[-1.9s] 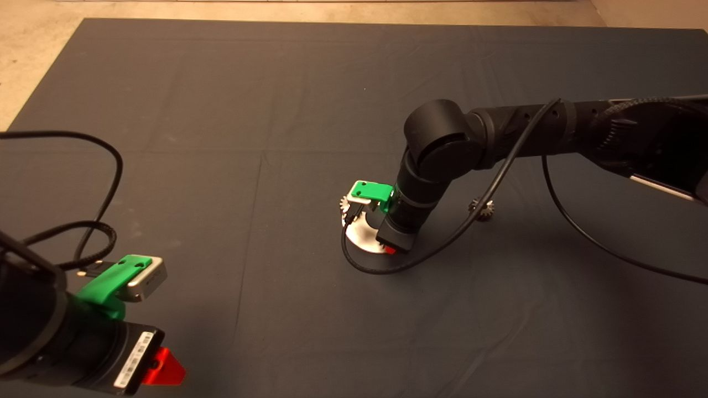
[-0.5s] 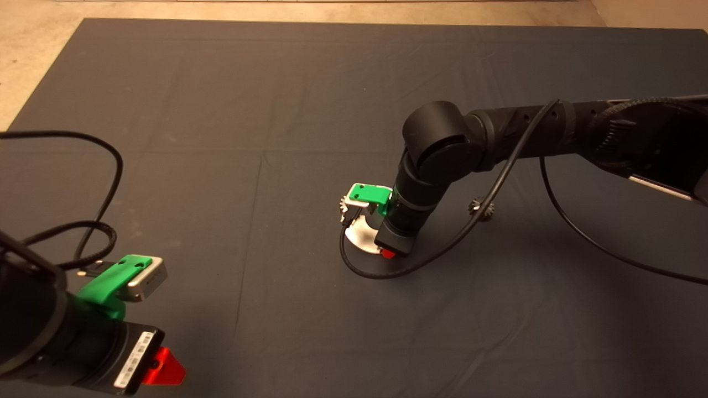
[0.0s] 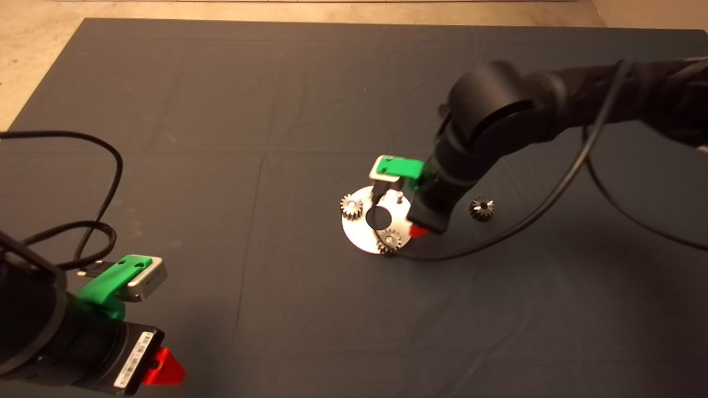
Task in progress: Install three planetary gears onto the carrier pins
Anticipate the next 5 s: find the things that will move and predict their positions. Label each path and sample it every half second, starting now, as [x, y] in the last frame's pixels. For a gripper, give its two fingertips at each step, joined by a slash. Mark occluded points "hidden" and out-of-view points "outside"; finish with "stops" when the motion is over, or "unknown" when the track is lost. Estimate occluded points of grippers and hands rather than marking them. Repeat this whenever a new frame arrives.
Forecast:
robot's right gripper: [407, 240]/[417, 214] [488, 216]/[503, 190] [510, 251]/[526, 225] [507, 249]/[525, 224] [503, 235]/[525, 212] [500, 231]/[526, 211] [495, 228]/[523, 210] [491, 225]/[519, 208] [486, 232]/[512, 216] [478, 240]/[502, 221] [478, 231]/[503, 214]

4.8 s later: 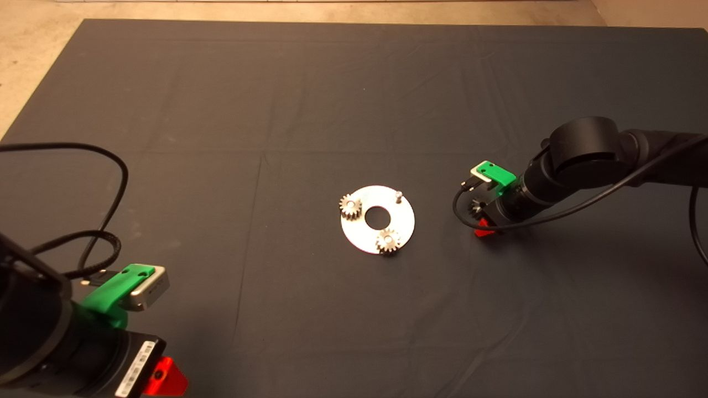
robot's right gripper: [480, 234]/[505, 216] [473, 229]/[498, 212] [474, 217]/[499, 201] [474, 217]/[499, 200] [475, 216]/[498, 201] [477, 215]/[497, 202] [477, 214]/[494, 203] stops

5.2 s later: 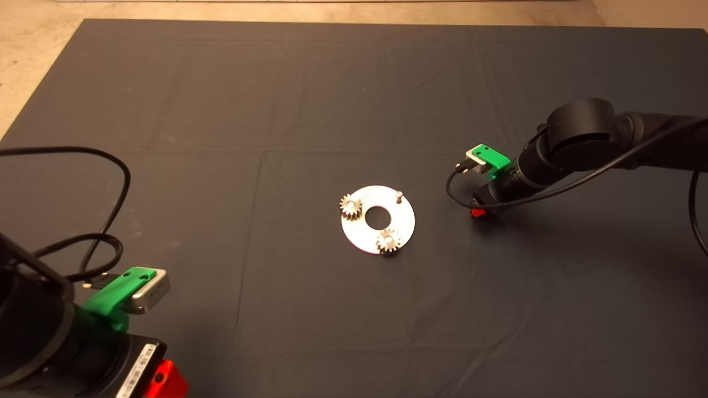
small silver gear: [481, 209] [467, 197] [441, 194] [424, 194] [413, 193] [405, 192] stops
robot's right gripper: [476, 214]/[490, 206] [462, 201]/[476, 192] [438, 197]/[452, 186] [420, 196]/[433, 187] [410, 198]/[424, 188] [406, 192]/[420, 184] [396, 194]/[410, 185] stops

